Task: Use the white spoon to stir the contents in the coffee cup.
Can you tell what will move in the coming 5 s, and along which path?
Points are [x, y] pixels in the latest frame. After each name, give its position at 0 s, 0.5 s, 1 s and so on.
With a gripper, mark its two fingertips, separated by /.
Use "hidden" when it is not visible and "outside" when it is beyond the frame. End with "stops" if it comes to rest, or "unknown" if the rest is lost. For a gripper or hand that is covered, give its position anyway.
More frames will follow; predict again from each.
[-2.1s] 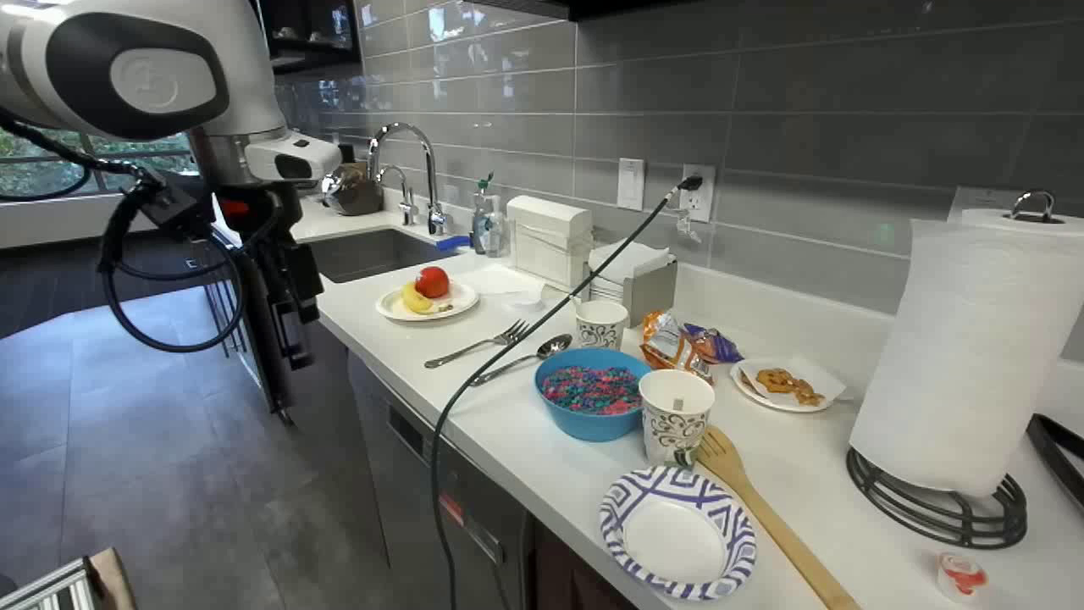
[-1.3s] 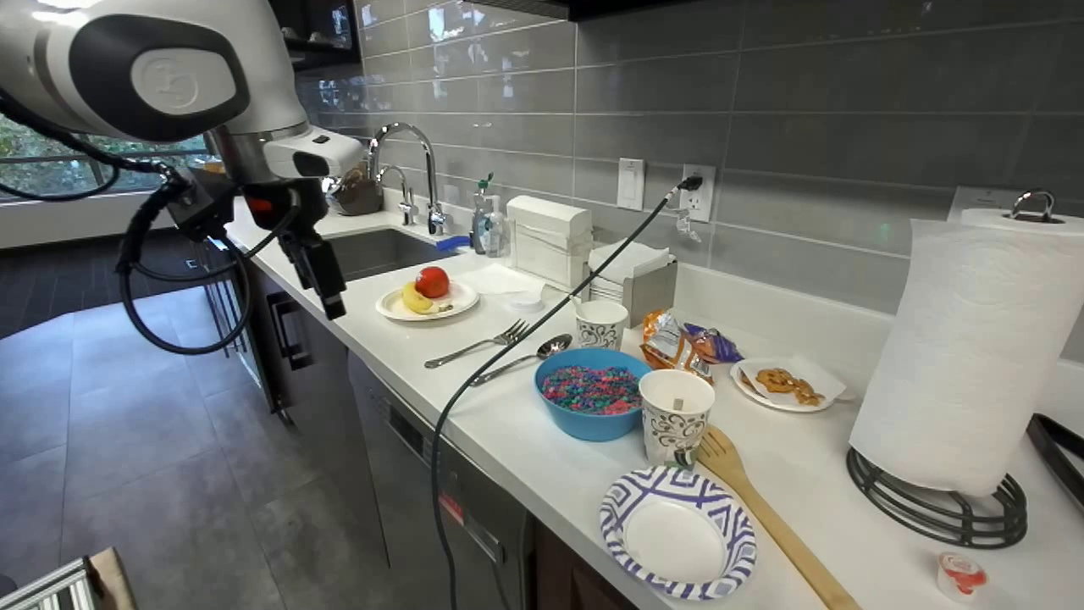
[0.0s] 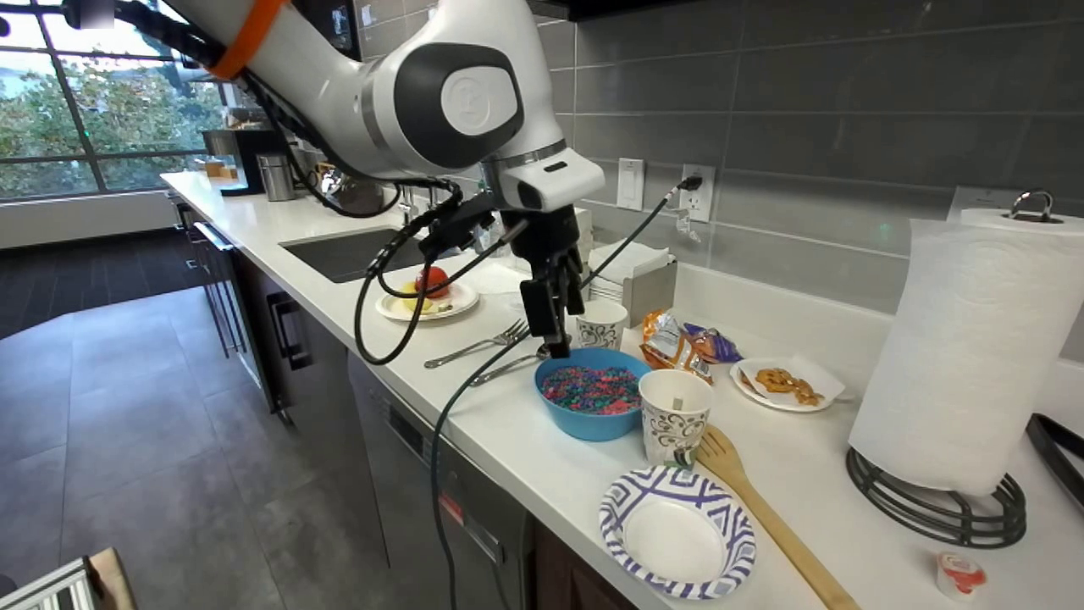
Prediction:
gripper: [563, 355]/[575, 315] [565, 357]/[579, 317] [619, 363]/[633, 323] [660, 394]/[667, 350] [678, 418]/[683, 371] [678, 411]/[682, 372] [674, 399]/[677, 367] [674, 388]/[675, 377] stops

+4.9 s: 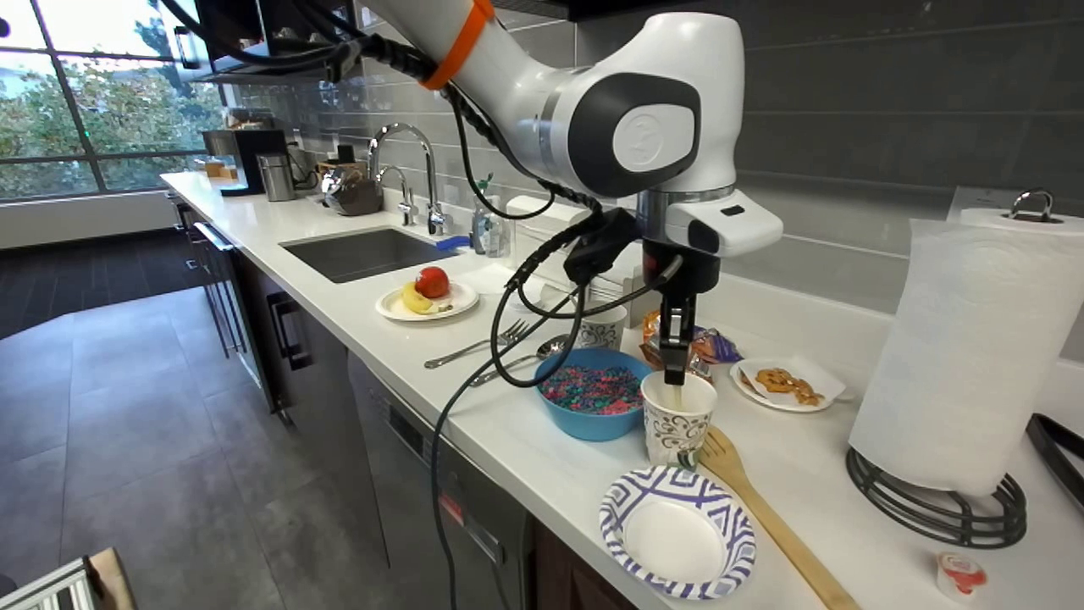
white plastic spoon: [676, 412] [675, 414] [675, 415] [674, 417] [672, 420] [671, 423] [694, 419] [723, 413] [748, 408] [747, 404] [710, 416]
patterned paper coffee cup: [677, 420] [677, 421] [676, 423] [676, 424] [678, 426] [680, 428] [706, 430] [737, 433] [764, 435] [764, 434] [733, 444]
wooden slotted spatula: [772, 517] [772, 517] [772, 517] [772, 517] [773, 518] [774, 518] [782, 517] [792, 516] [801, 515] stops
gripper: [675, 383]/[675, 381] [661, 390]/[661, 388] [671, 395]/[671, 393] [676, 386]/[677, 384] [658, 386]/[658, 384] [645, 399]/[645, 397] [668, 394]/[668, 392] [699, 381]/[700, 379] [725, 373]/[725, 371] [725, 370]/[726, 368] [685, 378]/[686, 377]

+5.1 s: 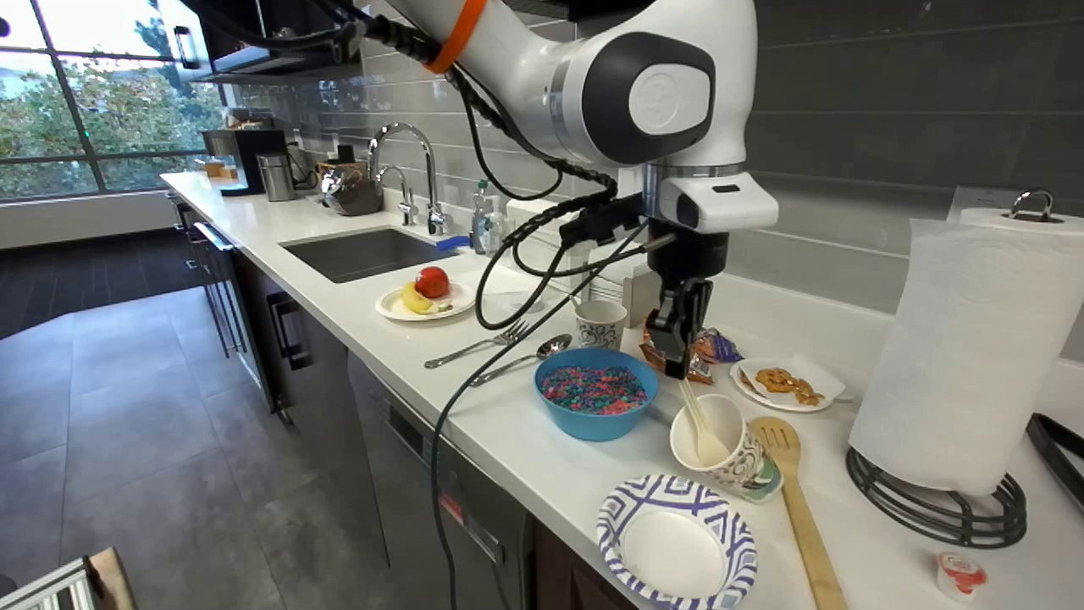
white plastic spoon: [698, 420] [704, 409] [711, 398] [726, 395] [748, 397] [759, 401] [755, 411] [748, 435] [745, 451] stops
patterned paper coffee cup: [723, 447] [723, 444] [722, 442] [733, 447] [753, 457] [764, 465] stops
gripper: [677, 377]/[678, 375] [672, 368]/[673, 366] [680, 357]/[681, 355] [709, 340]/[711, 338] [727, 344]/[729, 342] [735, 350]/[737, 348] [734, 360]/[737, 359] [722, 374]/[743, 361] [680, 356]/[731, 330] [698, 339]/[764, 310] [711, 344]/[790, 318]

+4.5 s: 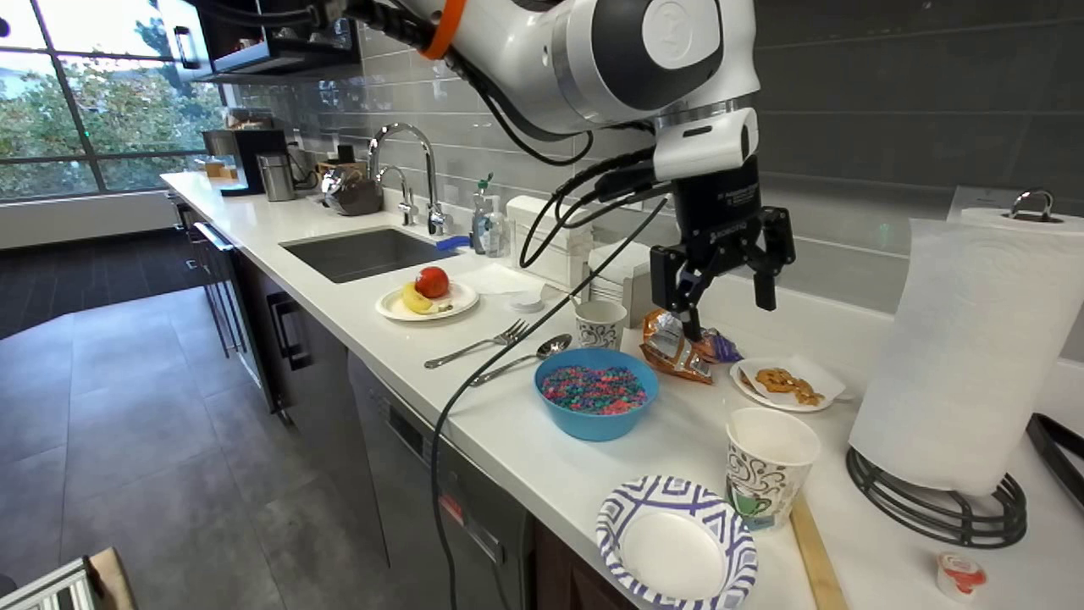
white plastic spoon: [745, 451] [745, 451] [745, 451] [745, 451] [745, 451] [745, 451] [745, 451] [758, 454] [771, 459] stops
gripper: [698, 340]/[764, 310] [712, 346]/[793, 320] [725, 374]/[820, 356] [697, 397]/[790, 386] [680, 400]/[769, 392] [675, 407]/[756, 405] [713, 407]/[745, 407] [734, 412]/[756, 411] [770, 417]/[775, 416] stops

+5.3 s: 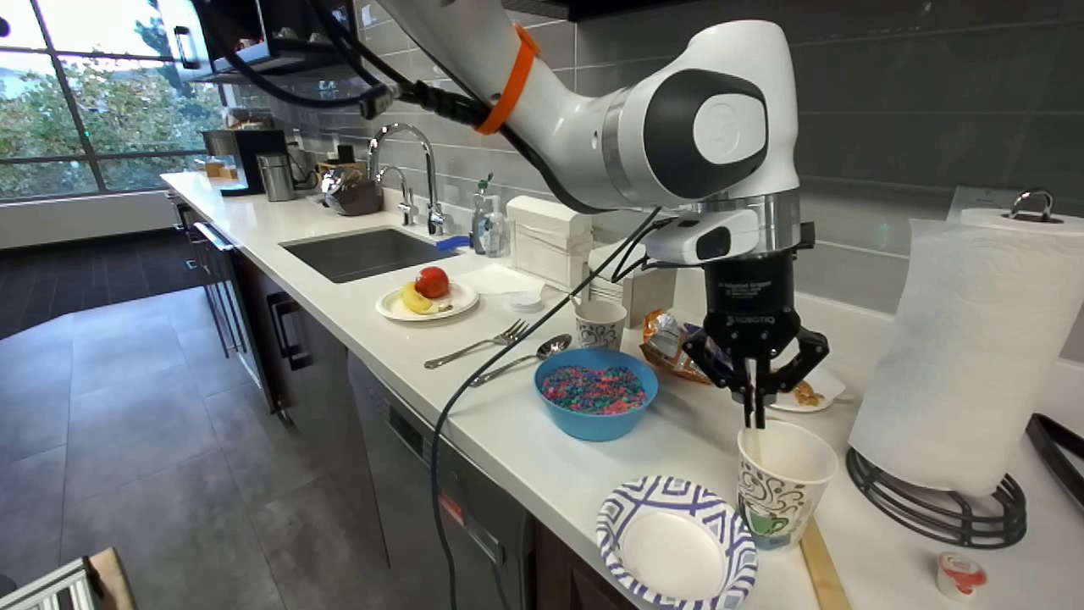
white plastic spoon: [764, 464] [771, 464] [778, 464] [783, 466] [772, 473] [779, 476] [780, 471] [785, 469] stops
gripper: [755, 424]/[759, 424] [767, 430]/[772, 430] [785, 424]/[789, 424] [780, 423]/[784, 424] [760, 436]/[765, 437] [780, 437]/[785, 437] [780, 427]/[785, 427] [759, 433]/[764, 433] [767, 440]/[772, 440] [792, 430]/[796, 430] [779, 432]/[784, 432]

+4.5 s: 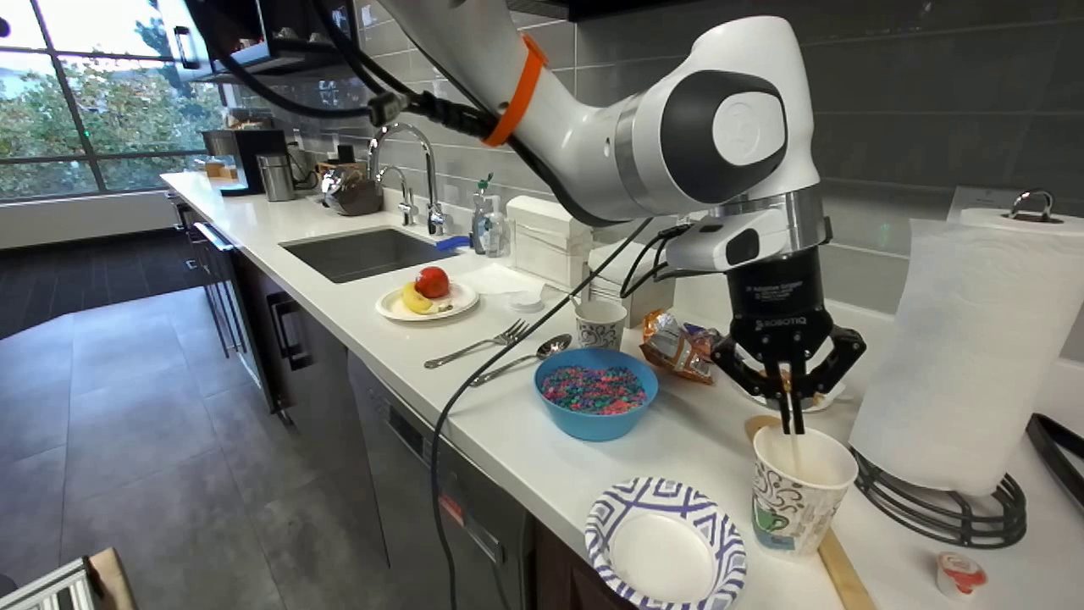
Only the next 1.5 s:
gripper: [792, 430]/[797, 430] [779, 432]/[784, 432] [754, 430]/[802, 431] [691, 396]/[790, 415]

